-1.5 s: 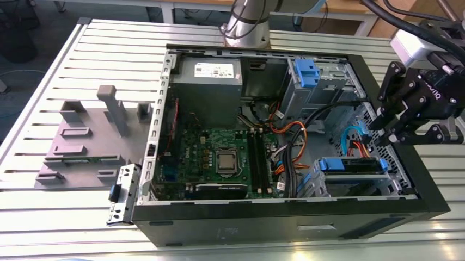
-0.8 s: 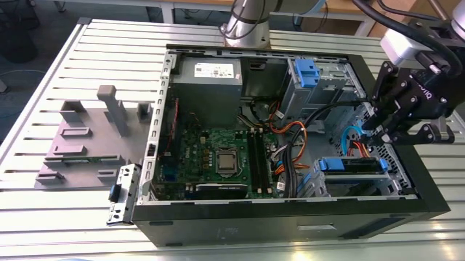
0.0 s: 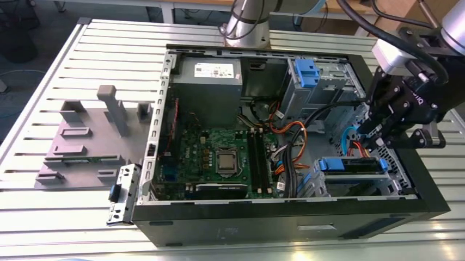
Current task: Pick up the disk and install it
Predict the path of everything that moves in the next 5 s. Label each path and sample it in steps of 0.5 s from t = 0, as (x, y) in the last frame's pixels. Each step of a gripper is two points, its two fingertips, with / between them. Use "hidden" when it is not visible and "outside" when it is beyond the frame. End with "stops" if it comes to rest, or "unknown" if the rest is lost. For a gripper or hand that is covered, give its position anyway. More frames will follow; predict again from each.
gripper: (363, 132)/(369, 146) (362, 132)/(368, 146) (362, 133)/(367, 145) (364, 138)/(365, 141) (363, 139)/(365, 142) (362, 144)/(363, 148) (361, 152)/(362, 156) stops

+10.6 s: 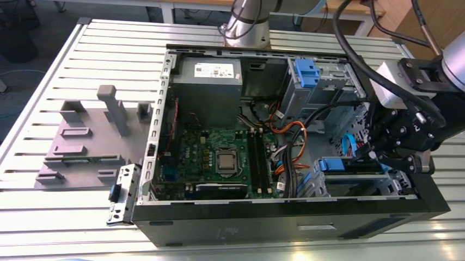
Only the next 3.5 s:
gripper: (361, 154)/(362, 156) (360, 156)/(360, 157) (359, 157)/(359, 158) (359, 158)/(359, 159) (359, 157)/(359, 157) (364, 154)/(365, 155) (371, 152)/(371, 152) (377, 149)/(377, 149)

